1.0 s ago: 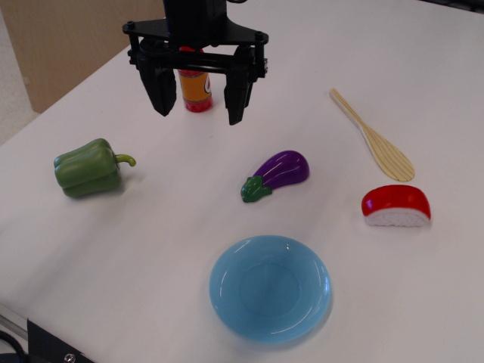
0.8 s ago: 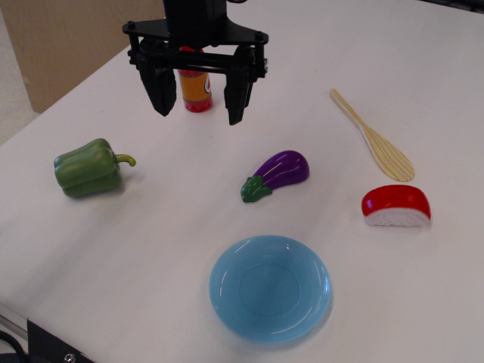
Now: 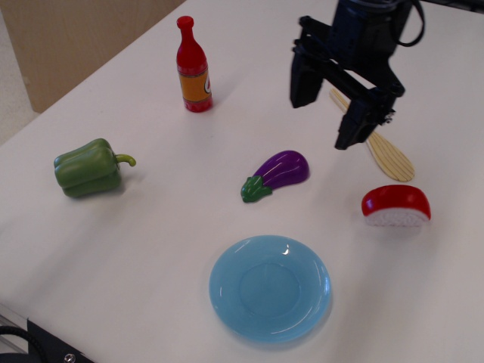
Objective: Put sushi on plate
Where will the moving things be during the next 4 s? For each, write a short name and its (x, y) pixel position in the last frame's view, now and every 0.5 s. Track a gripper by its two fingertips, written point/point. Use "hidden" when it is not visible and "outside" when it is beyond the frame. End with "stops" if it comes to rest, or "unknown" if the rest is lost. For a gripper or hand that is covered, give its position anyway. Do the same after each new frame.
red and white toy sushi: (396, 206) (396, 206) (396, 206) (388, 202) (377, 193) (306, 200) (216, 226) (252, 275) (262, 295)
black robot gripper: (297, 107)/(340, 148) (359, 141)/(382, 184) (411, 184)/(420, 228) (397, 187)/(406, 224) (377, 188)/(385, 213) (306, 199)/(315, 224) (215, 228)/(225, 253) (248, 268)/(257, 301) (242, 248)/(258, 312)

